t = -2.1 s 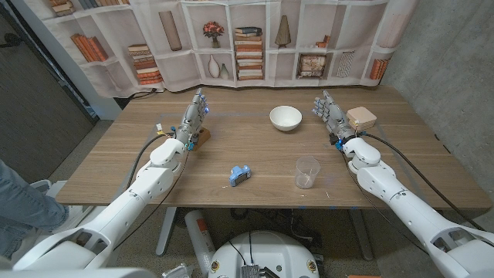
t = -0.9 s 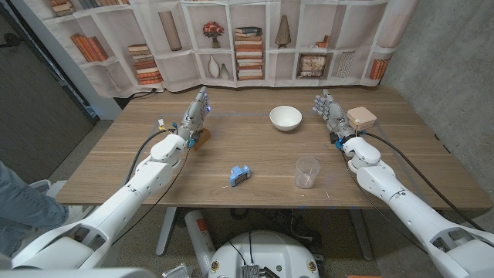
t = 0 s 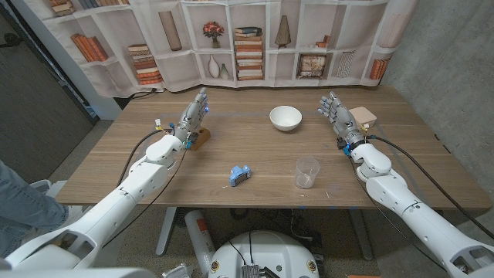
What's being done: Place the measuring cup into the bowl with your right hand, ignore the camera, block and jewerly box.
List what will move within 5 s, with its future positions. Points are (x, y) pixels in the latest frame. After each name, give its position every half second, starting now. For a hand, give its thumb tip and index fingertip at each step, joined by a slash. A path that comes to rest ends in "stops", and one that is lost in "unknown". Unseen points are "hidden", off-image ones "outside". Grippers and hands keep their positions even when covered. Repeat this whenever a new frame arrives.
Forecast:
right robot hand: (333, 103)/(332, 92) (335, 105)/(333, 95) (338, 108)/(336, 97) (340, 111)/(337, 100) (344, 115)/(341, 104) (347, 119)/(344, 107) (350, 122)/(347, 110) (353, 125)/(349, 112) (354, 127)/(349, 115) (355, 129)/(349, 117) (355, 132)/(348, 119)

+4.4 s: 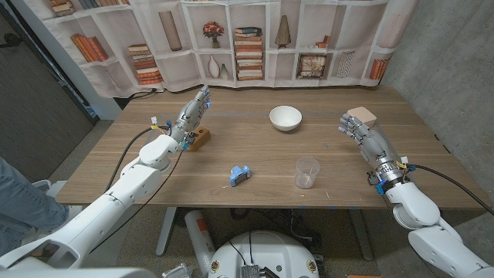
right robot hand: (355, 129)/(350, 117) (355, 131)/(348, 119) (354, 134)/(347, 120) (354, 135)/(345, 122) (351, 137)/(342, 124) (348, 140)/(340, 125) (344, 144)/(339, 127) (339, 147)/(338, 130) (334, 152)/(338, 131) (330, 156)/(337, 132) (326, 161)/(337, 134)

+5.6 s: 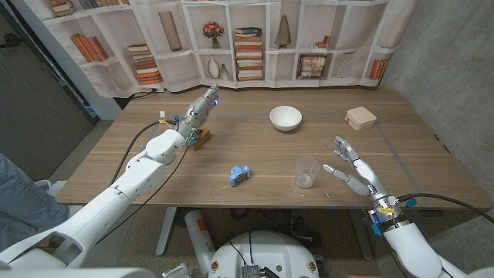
right robot hand: (323, 166)/(337, 137) (320, 170)/(335, 140) (316, 175)/(332, 143) (313, 179)/(329, 145) (310, 180)/(327, 146) (307, 181)/(325, 146) (304, 181)/(322, 147) (300, 179)/(319, 147) (298, 178)/(317, 146) (297, 177)/(314, 146) (295, 176)/(312, 147)

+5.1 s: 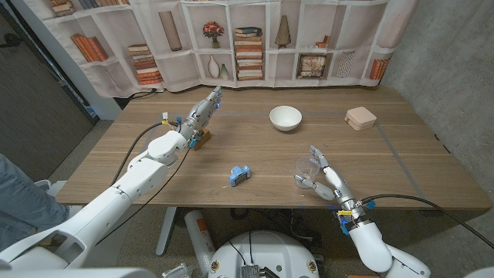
clear plastic measuring cup: (307, 172) (307, 172) (307, 172) (308, 172) (309, 172) (310, 171) (311, 170) (313, 169) (314, 167) (316, 163) (317, 160)
right robot hand: (295, 176)/(311, 147) (295, 174)/(310, 146) (295, 172)/(308, 146) (296, 171)/(308, 147) (297, 170)/(308, 147) (298, 169)/(309, 148) (300, 167)/(311, 146) (303, 165)/(313, 144) (305, 162)/(315, 142) (307, 159)/(316, 139) (309, 156)/(318, 136)

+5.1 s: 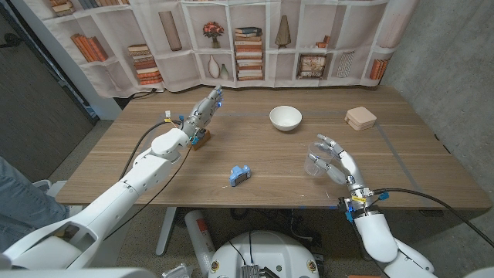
clear plastic measuring cup: (317, 159) (319, 155) (323, 148) (326, 141) (329, 133) (332, 125) (331, 119) (327, 116) (323, 113) (320, 109) (318, 105)
right robot hand: (310, 155)/(318, 135) (311, 151)/(319, 130) (315, 144)/(322, 124) (319, 136)/(325, 116) (323, 128)/(328, 108) (325, 120)/(330, 100) (324, 114)/(329, 94) (321, 111)/(326, 92) (317, 107)/(321, 89) (313, 103)/(318, 85) (311, 99)/(316, 81)

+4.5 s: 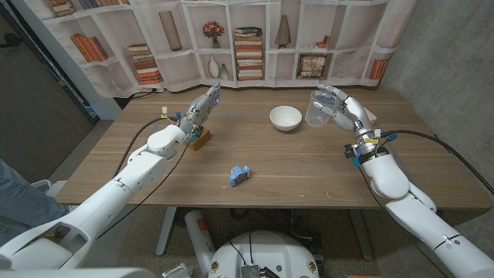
clear plastic measuring cup: (320, 109) (318, 105) (316, 101) (313, 99) (309, 97) (306, 95) (303, 94) (299, 92) (296, 91) stops
right robot hand: (313, 103)/(318, 85) (311, 99)/(316, 81) (308, 95)/(313, 77) (305, 93)/(309, 75) (302, 91)/(304, 74) (299, 89)/(302, 73) (296, 87)/(299, 72) (292, 85)/(296, 70) (289, 84)/(293, 70) stops

